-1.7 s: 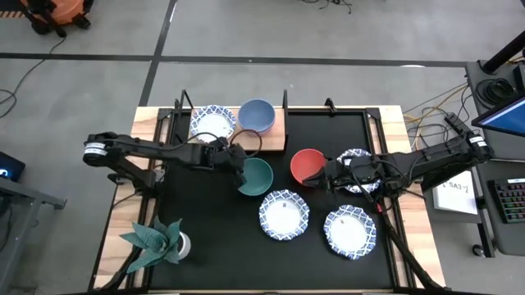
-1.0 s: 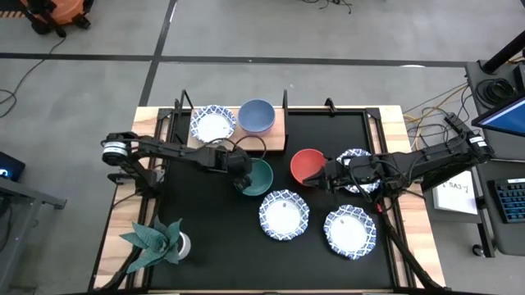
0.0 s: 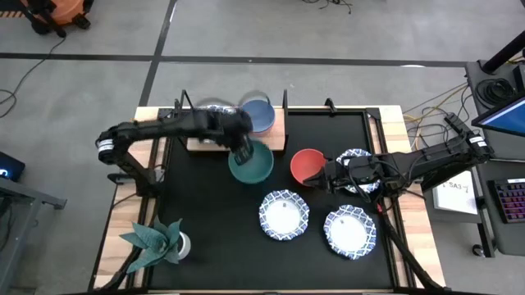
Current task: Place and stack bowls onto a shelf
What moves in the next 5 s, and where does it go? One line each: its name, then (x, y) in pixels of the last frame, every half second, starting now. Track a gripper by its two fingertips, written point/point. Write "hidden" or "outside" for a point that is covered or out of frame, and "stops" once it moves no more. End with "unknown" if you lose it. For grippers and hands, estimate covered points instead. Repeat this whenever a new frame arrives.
green bowl: (251, 161) (247, 121) (251, 111) (254, 110) (255, 112) stops
left gripper: (244, 160)/(239, 164) (240, 119)/(235, 123) (244, 108)/(239, 112) (247, 108)/(243, 112) (248, 107)/(242, 110) (247, 109)/(240, 114) (246, 112)/(238, 118) (245, 116)/(235, 123) (239, 126)/(232, 133) (233, 138)/(229, 144) (226, 147)/(225, 152)
right gripper: (303, 180)/(304, 184) (303, 181)/(304, 184) (303, 181)/(304, 184) (303, 181)/(304, 184) (303, 181)/(304, 184) (302, 179)/(304, 183) (302, 177)/(303, 181) (301, 175)/(303, 179) (289, 161)/(292, 165) (275, 143)/(279, 147) (259, 123)/(265, 127)

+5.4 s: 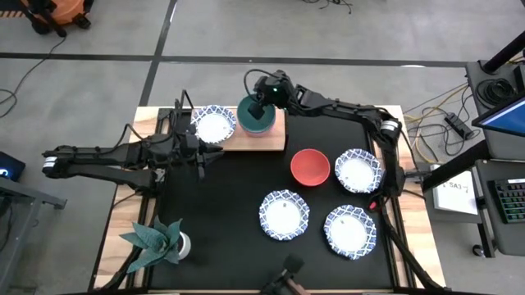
left gripper: (224, 149)/(223, 153) (224, 150)/(223, 154) (224, 150)/(223, 154) (224, 150)/(223, 154) (224, 150)/(224, 154) (225, 150)/(224, 154) (239, 162)/(238, 166) (258, 176)/(256, 182) (265, 198)/(258, 204) (269, 210)/(259, 216) (265, 209)/(257, 214)
right gripper: (252, 114)/(258, 119) (251, 115)/(257, 120) (252, 116)/(257, 121) (252, 118)/(258, 123) (254, 121)/(260, 126) (256, 125)/(261, 130) (274, 150)/(278, 155) (296, 181)/(299, 185) stops

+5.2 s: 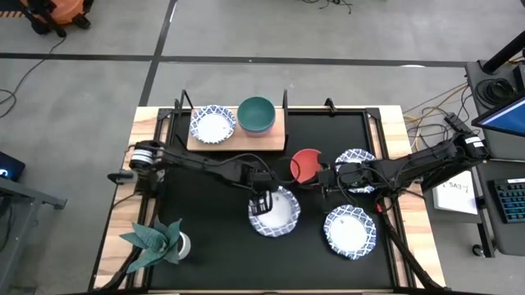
blue and white patterned bowl: (274, 211) (252, 178) (229, 145) (207, 112) (210, 122) stops
left gripper: (264, 209)/(257, 213) (243, 176)/(237, 180) (222, 142)/(216, 146) (201, 109)/(196, 113) (206, 111)/(201, 116) (210, 128)/(204, 133) (212, 141)/(205, 147) (217, 141)/(210, 147) (221, 117)/(216, 122) (217, 117)/(212, 122) (221, 125)/(216, 130)

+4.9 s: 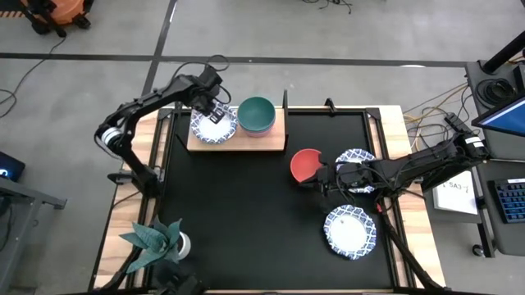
red bowl: (309, 167) (309, 167) (309, 167) (308, 166) (307, 165) (300, 156) (285, 138) (271, 119) (261, 109) (258, 113) (256, 115)
left gripper: (220, 119)/(215, 123) (226, 152)/(220, 156) (233, 185)/(226, 189) (236, 190)/(230, 194) (237, 176)/(233, 180) (236, 166)/(233, 171) (230, 163)/(228, 168) (225, 161)/(223, 165) stops
right gripper: (298, 183)/(300, 187) (303, 180)/(306, 188) (309, 177)/(311, 188) (311, 175)/(313, 186) (310, 174)/(313, 182) (304, 167)/(307, 172) (290, 149)/(292, 154) (275, 131)/(278, 136) (266, 122)/(268, 127) (263, 125)/(266, 130) (259, 128)/(262, 133)

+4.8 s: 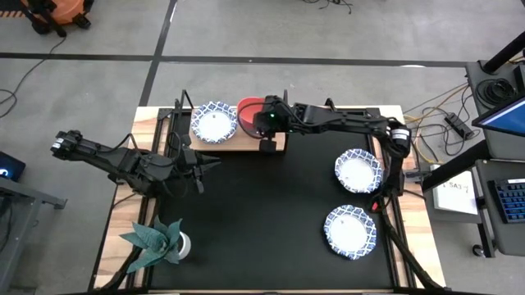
blue and white patterned bowl: (358, 170) (358, 170) (358, 170) (358, 170) (358, 170) (358, 170) (358, 170) (358, 170) (358, 171) (343, 176) (304, 185)
left gripper: (221, 160)/(220, 164) (222, 160)/(220, 164) (222, 160)/(221, 164) (222, 160)/(220, 164) (221, 160)/(220, 164) (221, 160)/(220, 164) (221, 160)/(220, 164) (221, 160)/(220, 164) (222, 159)/(220, 164) (226, 160)/(225, 164) (235, 161)/(235, 167)
right gripper: (262, 127)/(264, 132) (256, 128)/(260, 134) (249, 129)/(255, 136) (251, 131)/(256, 138) (252, 133)/(258, 141) (282, 165)/(289, 173) (316, 181)/(318, 190) (339, 177)/(331, 187) (342, 178)/(334, 187) (332, 183)/(329, 188) (310, 193)/(312, 197)

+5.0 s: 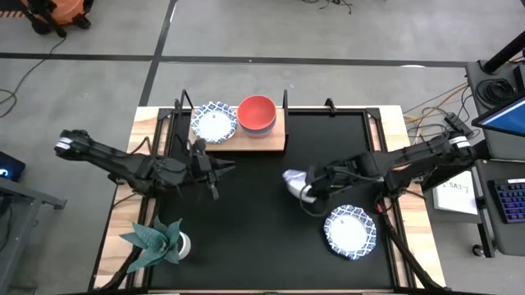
blue and white patterned bowl: (304, 185) (286, 199) (285, 198) (286, 199) (275, 189) (246, 155) (225, 131) (215, 122) stops
left gripper: (235, 161)/(235, 167) (260, 187)/(257, 199) (271, 190)/(267, 202) (272, 192)/(270, 197) (260, 181)/(259, 185) (229, 152)/(228, 155) (210, 133)/(209, 136) (209, 130)/(206, 133) (213, 134)/(209, 136) (215, 130)/(208, 134) (216, 125)/(205, 130)
right gripper: (310, 193)/(312, 197) (296, 205)/(297, 209) (295, 204)/(296, 208) (295, 200)/(295, 208) (298, 190)/(296, 204) (304, 177)/(302, 193) (306, 170)/(304, 187) (303, 172)/(299, 189) stops

